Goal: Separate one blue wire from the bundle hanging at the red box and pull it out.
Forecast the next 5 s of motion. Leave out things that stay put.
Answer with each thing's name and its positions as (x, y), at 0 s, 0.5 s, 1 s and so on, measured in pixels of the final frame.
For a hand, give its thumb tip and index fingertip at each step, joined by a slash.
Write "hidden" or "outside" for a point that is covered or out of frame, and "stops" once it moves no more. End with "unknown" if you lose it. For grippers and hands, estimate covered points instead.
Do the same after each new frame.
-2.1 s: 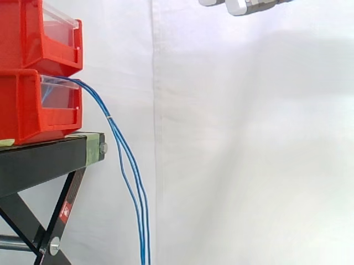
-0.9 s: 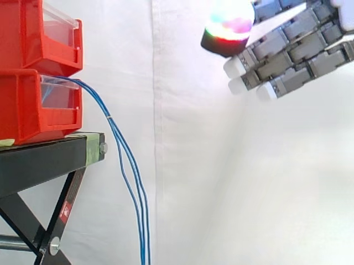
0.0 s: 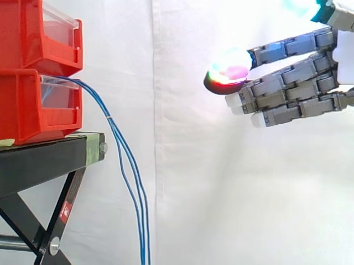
five-fingered robot hand: (288, 0)/(211, 75) (226, 64)/(166, 130) (179, 106)/(130, 164) (152, 115)/(108, 167) (112, 117)/(76, 168) (114, 114)/(81, 164) (117, 110)/(85, 160) (119, 107)/(89, 156) (116, 107)/(90, 154) (112, 106)/(87, 149) (108, 107)/(83, 144)

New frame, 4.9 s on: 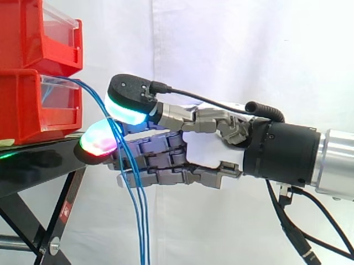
bundle of blue wires: (129, 159) (129, 159) (129, 159) (129, 159) (127, 159) (124, 160) (120, 161) (117, 161) (118, 161) (125, 159) (133, 157)
five-fingered robot hand: (108, 105)/(83, 144) (105, 113)/(85, 144) (107, 112)/(86, 142) (107, 111)/(87, 142) (106, 110)/(87, 141) (102, 110)/(84, 140) (99, 111)/(81, 141) (99, 115)/(81, 145) (97, 115)/(81, 143) (97, 107)/(81, 133) (98, 94)/(82, 118)

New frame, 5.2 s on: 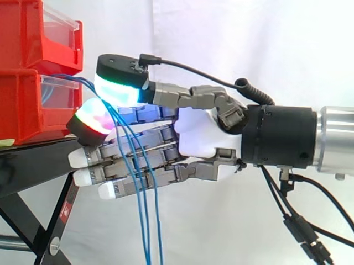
bundle of blue wires: (136, 156) (149, 158) (161, 159) (170, 163) (180, 161) (202, 135) (213, 125) (223, 113) (225, 115) stops
five-fingered robot hand: (98, 88)/(82, 112) (107, 97)/(92, 121) (115, 105)/(102, 130) (118, 112)/(107, 137) (121, 110)/(112, 136) (132, 84)/(125, 108) (141, 74)/(134, 97) (147, 62)/(140, 84) (148, 65)/(140, 86) (149, 69)/(140, 87) (152, 76)/(139, 88)

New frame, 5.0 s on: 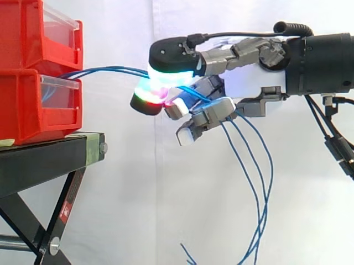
five-fingered robot hand: (152, 76)/(139, 88) (155, 75)/(139, 88) (153, 72)/(141, 90) (150, 70)/(143, 91) (150, 73)/(142, 93) (152, 78)/(140, 94) (154, 84)/(138, 95) (152, 78)/(137, 95) (150, 70)/(137, 94) (150, 76)/(137, 95) (157, 93)/(136, 96)

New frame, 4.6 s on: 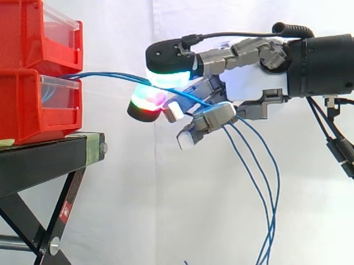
five-fingered robot hand: (150, 77)/(137, 96) (158, 97)/(136, 97) (152, 73)/(137, 94) (148, 64)/(138, 93) (148, 73)/(137, 93) (151, 78)/(137, 93) (147, 66)/(137, 92) (147, 67)/(136, 92) (147, 73)/(136, 92) (147, 69)/(135, 91) (145, 57)/(135, 88)

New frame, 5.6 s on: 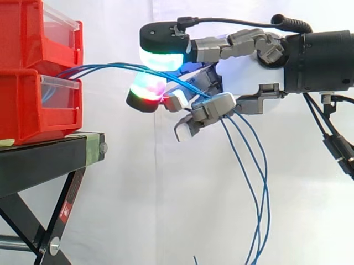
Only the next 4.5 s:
bundle of blue wires: (221, 111) (216, 102) (217, 99) (219, 97) (219, 99) (215, 102) (213, 103) (216, 101) (219, 99) (223, 99)
five-fingered robot hand: (143, 58)/(136, 85) (140, 49)/(131, 72) (141, 47)/(129, 64) (140, 39)/(127, 60) (139, 37)/(129, 64) (139, 44)/(129, 67) (141, 50)/(129, 67) (145, 65)/(128, 65) (141, 48)/(128, 65) (138, 33)/(129, 69)

